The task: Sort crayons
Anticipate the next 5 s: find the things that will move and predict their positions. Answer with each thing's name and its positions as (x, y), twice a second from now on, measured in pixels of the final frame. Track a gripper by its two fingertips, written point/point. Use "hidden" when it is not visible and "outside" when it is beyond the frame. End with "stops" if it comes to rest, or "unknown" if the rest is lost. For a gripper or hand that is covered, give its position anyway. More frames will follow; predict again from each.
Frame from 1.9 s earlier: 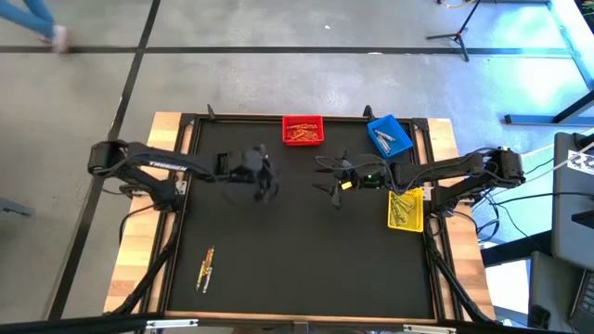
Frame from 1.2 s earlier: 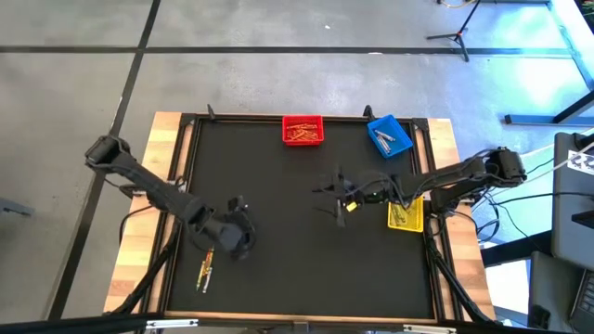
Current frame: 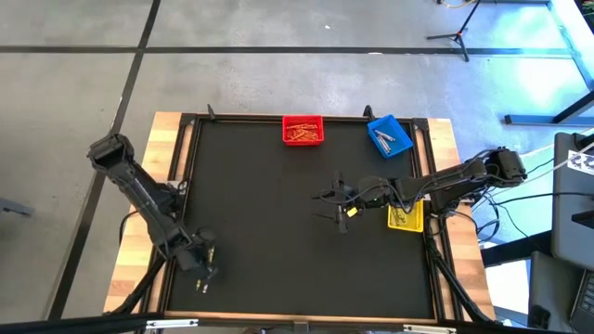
yellow crayon: (200, 276) hidden hidden (213, 269) (222, 265) (232, 261) (252, 245) (276, 226) (299, 208) stops
orange crayon: hidden hidden hidden (225, 278) (232, 287) (239, 296) (242, 299) (243, 301) stops
yellow crayon: (210, 259) (210, 259) hidden (230, 278) (239, 288) (248, 298) stops
white crayon: (207, 280) (207, 280) (212, 284) (225, 293) (237, 300) (249, 308) stops
left gripper: (214, 268)/(197, 276) (210, 276)/(195, 281) (208, 276)/(199, 278) (211, 273)/(207, 274) (220, 268)/(217, 270) (229, 263)/(226, 266) (251, 246)/(249, 249) (276, 226)/(275, 230) (301, 206)/(301, 210) stops
right gripper: (311, 198)/(312, 214) (311, 198)/(312, 214) (311, 198)/(312, 214) (311, 198)/(312, 214) (311, 198)/(312, 214) (311, 198)/(312, 214) (310, 197)/(311, 214) (309, 196)/(309, 213) (307, 196)/(308, 212) (300, 197)/(301, 211) (298, 199)/(300, 206)

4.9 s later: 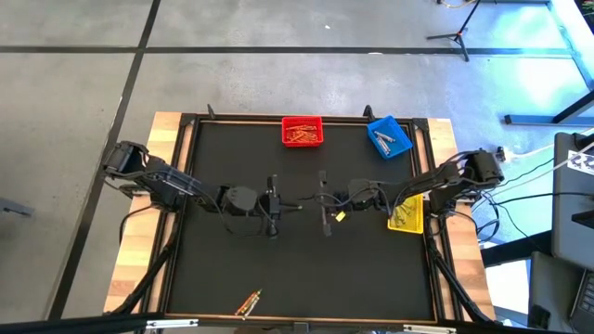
yellow crayon: (301, 206) (306, 200) (352, 194) hidden hidden hidden (403, 205) stops
orange crayon: (245, 303) (245, 303) (245, 303) (245, 303) (245, 303) (245, 303) (245, 303) (245, 302) (245, 296) (245, 287) (246, 284)
left gripper: (303, 205)/(303, 209) (298, 205)/(297, 215) (295, 206)/(295, 218) (294, 206)/(294, 218) (293, 210)/(292, 222) (271, 246)/(268, 260) (239, 295)/(235, 308) (239, 303)/(234, 313) (241, 302)/(236, 313) (241, 293)/(240, 307) (241, 288)/(241, 298)
right gripper: (297, 199)/(299, 207) (304, 199)/(305, 203) (349, 192)/(349, 195) (389, 199)/(389, 203) (399, 200)/(398, 210) (369, 214)/(370, 228) (328, 259)/(332, 274) (324, 277)/(332, 292) stops

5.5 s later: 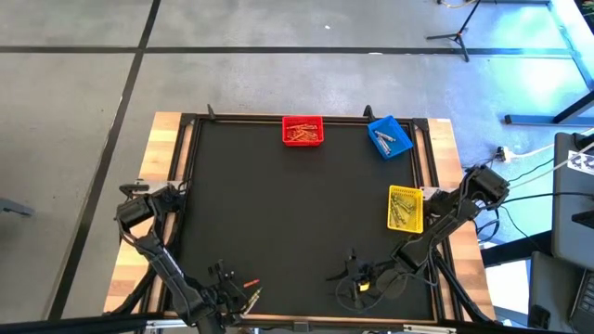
orange crayon: (248, 284) (262, 284) (273, 272) (284, 272) (293, 284) (297, 284) (300, 281) (308, 259) (322, 209) (320, 157) (307, 133)
left gripper: (242, 285)/(242, 289) (255, 283)/(256, 287) (266, 271)/(267, 275) (278, 270)/(278, 274) (288, 282)/(288, 286) (292, 282)/(291, 286) (293, 278)/(292, 284) (288, 271)/(287, 281) (271, 261)/(272, 278) (271, 241)/(272, 261) (279, 227)/(276, 248)
right gripper: (325, 279)/(333, 294) (320, 263)/(322, 282) (311, 258)/(314, 279) (307, 262)/(311, 282) (304, 268)/(307, 288) (303, 272)/(305, 287) (303, 277)/(304, 284) (308, 259)/(308, 262) (321, 208)/(322, 211) (319, 155)/(318, 159) (309, 131)/(308, 135)

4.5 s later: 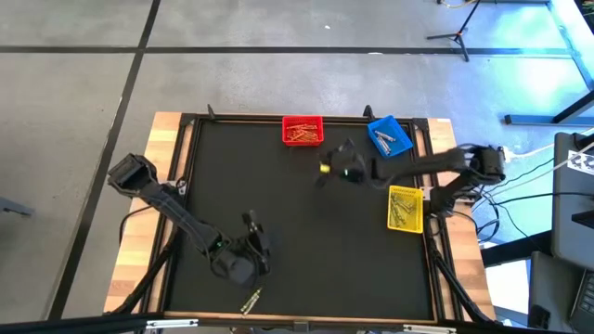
orange crayon: (320, 157) (307, 133) stops
left gripper: (271, 241)/(272, 261) (279, 227)/(276, 248) (279, 225)/(277, 246) (265, 247)/(261, 267) (251, 274)/(245, 293) (246, 294)/(240, 311) (246, 296)/(241, 311) (246, 298)/(242, 312) (246, 299)/(243, 311) (247, 300)/(244, 311) (246, 296)/(244, 307)
right gripper: (319, 155)/(318, 159) (309, 131)/(308, 135) (310, 128)/(305, 138) (310, 151)/(307, 166) (299, 235)/(302, 251) (298, 244)/(302, 261) (299, 248)/(304, 265) (299, 252)/(305, 268) stops

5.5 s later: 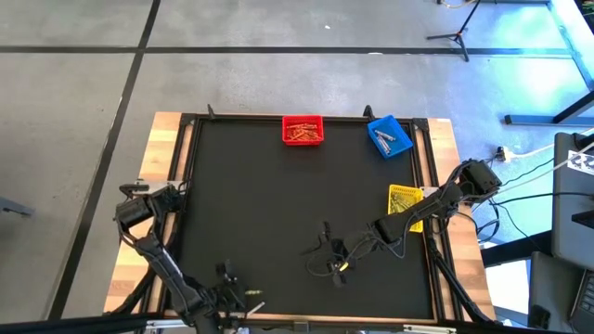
yellow crayon: (250, 292) (255, 255) (263, 228) (269, 215) (274, 205) (274, 205) (273, 207) (273, 207) (275, 206) stops
left gripper: (245, 290)/(244, 298) (239, 297)/(238, 305) (240, 298)/(237, 309) (247, 270)/(243, 286) (252, 230)/(247, 249) (256, 209)/(250, 227) (264, 196)/(258, 211) (264, 196)/(260, 207) (266, 198)/(263, 206) (269, 200)/(267, 206) (272, 202)/(270, 205)
right gripper: (300, 253)/(306, 270) (300, 253)/(306, 270) (300, 253)/(306, 270) (300, 252)/(307, 269) (302, 250)/(307, 267) (310, 241)/(312, 258) (315, 226)/(315, 242) (317, 204)/(315, 218) (315, 198)/(312, 213) (313, 194)/(309, 209) (310, 191)/(307, 206)

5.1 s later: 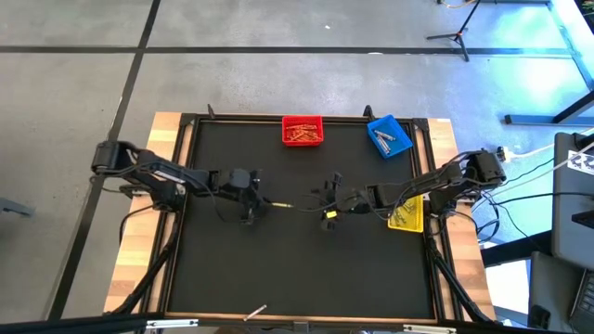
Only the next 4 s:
yellow crayon: (279, 204) (280, 205) (280, 204) (280, 202) (280, 201) (287, 198) (321, 189) (354, 180) (381, 173)
left gripper: (272, 202)/(271, 205) (274, 203)/(274, 206) (276, 203)/(276, 207) (276, 201)/(276, 205) (276, 200)/(276, 204) (275, 199)/(275, 204) (275, 195)/(273, 202) (274, 191)/(272, 201) (273, 188)/(270, 199)
right gripper: (310, 190)/(306, 206) (300, 189)/(298, 209) (290, 189)/(289, 211) (286, 190)/(284, 210) (282, 195)/(281, 204) (289, 196)/(289, 200) (321, 187)/(321, 191) (354, 178)/(353, 182) (380, 171)/(379, 174)

